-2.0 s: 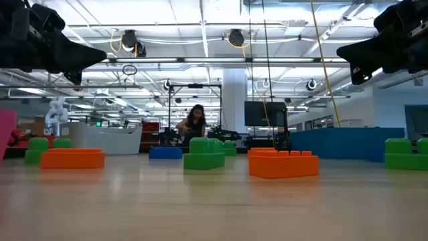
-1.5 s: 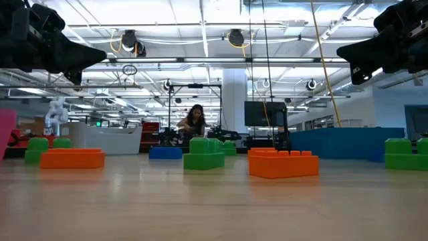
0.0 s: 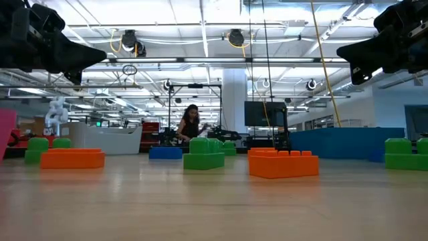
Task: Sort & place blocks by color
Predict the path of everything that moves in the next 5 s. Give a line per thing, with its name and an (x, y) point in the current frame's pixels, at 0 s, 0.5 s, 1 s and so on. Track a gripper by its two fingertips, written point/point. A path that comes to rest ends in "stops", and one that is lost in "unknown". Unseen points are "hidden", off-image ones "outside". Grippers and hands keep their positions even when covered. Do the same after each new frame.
green block: (49, 151) (49, 151) (49, 151) (49, 151) (49, 151) (49, 151) (49, 151) (49, 151) (49, 151) (49, 151) (63, 142)
robot's left gripper: (106, 57)/(105, 56) (106, 57)/(105, 56) (106, 47)/(106, 45) (108, 74)/(108, 73) (108, 84)/(109, 81) (101, 76)/(100, 72) (129, 64)/(130, 60) (59, 107)/(56, 106) (38, 137)/(45, 141) (36, 160)/(45, 164) (50, 161)/(54, 162)

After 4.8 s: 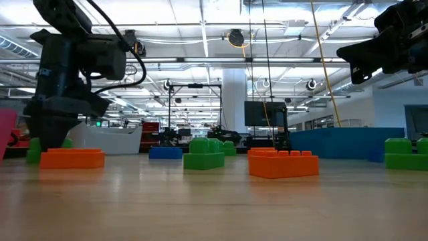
green block: (50, 151) (82, 127) (106, 103) (104, 102) (98, 120) hidden hidden hidden hidden hidden hidden
robot's left gripper: (46, 160)/(52, 163) (66, 151)/(70, 152) (117, 98)/(122, 98) (94, 107)/(101, 108) (91, 114)/(102, 116) (98, 112)/(112, 112) (161, 87)/(168, 82) (207, 56)/(211, 46) (202, 53)/(204, 41) (202, 49)/(204, 38) (198, 51)/(199, 40)
robot's right gripper: (338, 58)/(338, 58) (338, 58)/(338, 58) (338, 58)/(338, 58) (338, 58)/(338, 58) (338, 58)/(338, 58) (338, 58)/(338, 58) (338, 53)/(338, 53) (338, 52)/(338, 52) (335, 42)/(333, 45) (309, 29)/(305, 37) (274, 77)/(271, 80)

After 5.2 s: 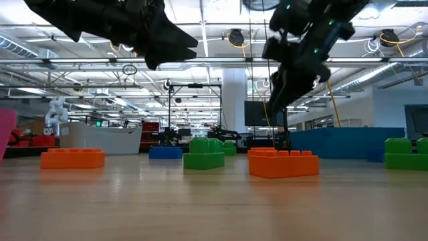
orange block: (263, 154) (263, 154) (264, 154) (266, 154) (276, 127) (316, 103) (335, 119) hidden hidden hidden hidden
robot's left gripper: (197, 55)/(197, 45) (195, 62)/(196, 53) (195, 63)/(196, 53) (193, 67)/(194, 57) (193, 66)/(194, 56) (194, 62)/(196, 52) (194, 61)/(195, 50) (194, 60)/(195, 49) (187, 76)/(189, 68) (185, 83)/(191, 76) (175, 105)/(179, 102)
robot's right gripper: (274, 108)/(269, 108) (271, 142)/(264, 139) (269, 149)/(260, 145) (272, 157)/(267, 155) (275, 129)/(273, 127) (313, 106)/(315, 105) (341, 128)/(345, 127) (332, 129)/(342, 126) (315, 110)/(327, 109) (275, 71)/(283, 81) (266, 53)/(270, 63)

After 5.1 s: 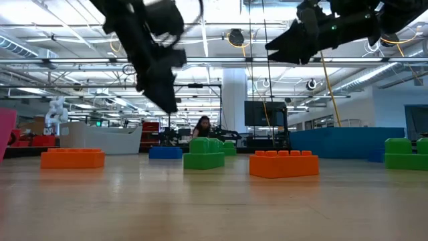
blue block: (165, 153) (165, 153) (169, 152) (172, 151) (158, 134) (116, 53) hidden hidden hidden hidden hidden
robot's left gripper: (170, 116)/(175, 115) (166, 138)/(167, 142) (163, 156)/(162, 159) (170, 156)/(171, 158) (155, 145)/(157, 145) (124, 58)/(125, 52) outside outside outside (84, 90)/(71, 80) (107, 116)/(92, 112)
robot's right gripper: (267, 47)/(270, 58) (270, 37)/(273, 48) (270, 39)/(273, 49) (270, 39)/(273, 50) (270, 39)/(273, 49) (270, 38)/(273, 49) (270, 37)/(273, 50) (270, 35)/(272, 47) (270, 34)/(272, 47) (271, 40)/(273, 51) (273, 48)/(275, 59)

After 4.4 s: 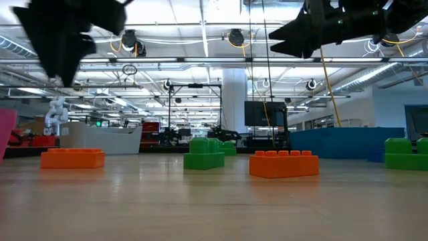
orange block: (72, 159) (72, 159) (72, 159) (72, 159) (72, 156) (91, 148) (122, 138) (188, 85) (254, 31) (271, 19) (277, 16)
robot's left gripper: (68, 88)/(52, 79) (110, 109)/(98, 104) (103, 125)/(87, 120) (103, 126)/(89, 121) (85, 156)/(66, 157) (86, 162)/(73, 165) (129, 144)/(127, 144) (244, 55)/(247, 53) (268, 24)/(272, 20) (279, 10)/(282, 5) (284, 13)/(287, 8)
robot's right gripper: (270, 36)/(273, 48) (273, 48)/(275, 58) (273, 48)/(275, 58) (273, 50)/(275, 60) (273, 50)/(275, 60) (273, 50)/(275, 60) (272, 46)/(274, 56) (273, 49)/(275, 57) (274, 29)/(272, 42) (278, 17)/(276, 34) (279, 15)/(276, 26)

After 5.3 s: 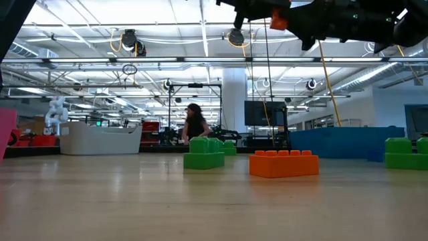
orange block: (280, 15) (280, 52) (308, 94) hidden hidden hidden hidden hidden hidden hidden hidden
robot's left gripper: (285, 10)/(289, 3) (262, 2)/outside (252, 27)/(259, 19) (255, 31)/(263, 24) (235, 50)/(242, 47) (212, 83)/(220, 82) (217, 109)/(225, 109) (215, 127)/(228, 126) (214, 136)/(225, 135) (213, 145)/(224, 145) (215, 145)/(225, 146)
robot's right gripper: (278, 18)/(277, 23) (279, 53)/(281, 56) (308, 96)/(312, 96) (310, 99)/(319, 99) (295, 89)/(307, 93) (283, 73)/(291, 80) (281, 62)/(288, 70) (280, 59)/(286, 67) (280, 58)/(286, 67) (279, 54)/(286, 64) (279, 53)/(285, 63)

